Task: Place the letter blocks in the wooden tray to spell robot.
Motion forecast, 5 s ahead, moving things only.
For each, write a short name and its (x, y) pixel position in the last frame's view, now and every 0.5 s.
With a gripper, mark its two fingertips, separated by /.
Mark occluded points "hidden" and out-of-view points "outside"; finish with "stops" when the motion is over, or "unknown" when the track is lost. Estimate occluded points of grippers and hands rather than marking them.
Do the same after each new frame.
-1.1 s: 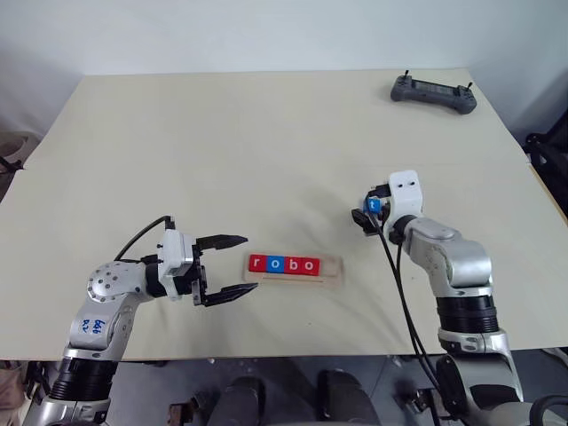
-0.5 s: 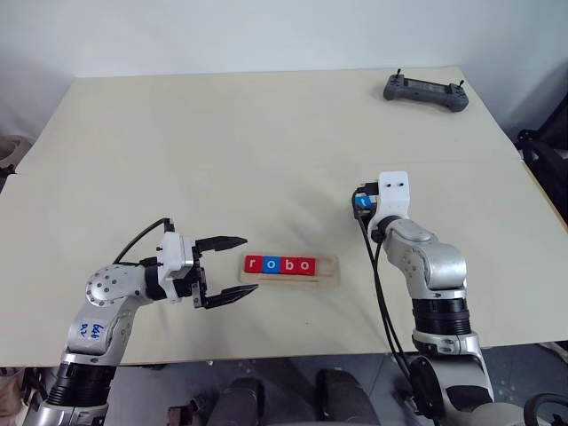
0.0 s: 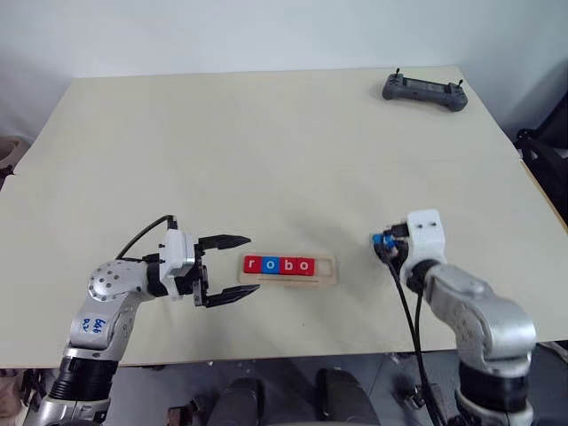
blue letter t block: (382, 241) (385, 258) (387, 258) (388, 259) (388, 258) (389, 257) (359, 269) (335, 265) (330, 264) stops
left gripper: (251, 241)/(260, 286) (258, 241)/(265, 288) (254, 240)/(262, 285) (249, 240)/(259, 285) (246, 240)/(256, 286) (242, 240)/(253, 286) (244, 241)/(254, 288) (249, 241)/(258, 289) (247, 242)/(256, 289) (242, 243)/(252, 289) (225, 243)/(238, 286)
right gripper: (381, 236)/(377, 249) (383, 252)/(378, 265) (398, 236)/(384, 265) (404, 243)/(394, 273) (396, 245)/(391, 270) (388, 247)/(388, 266) (356, 258)/(359, 279) (333, 256)/(334, 275) (336, 251)/(335, 268) (349, 247)/(348, 261) (371, 244)/(367, 259)

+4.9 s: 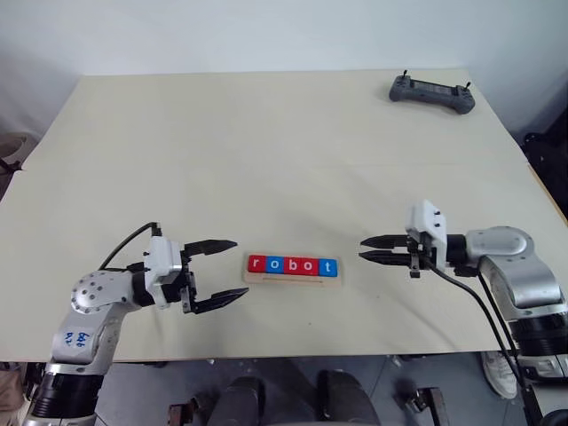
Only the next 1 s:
left gripper: (238, 244)/(248, 288) (196, 245)/(211, 286) (191, 245)/(208, 286)
right gripper: (359, 243)/(359, 255) (384, 255)/(381, 294) (383, 250)/(379, 295)

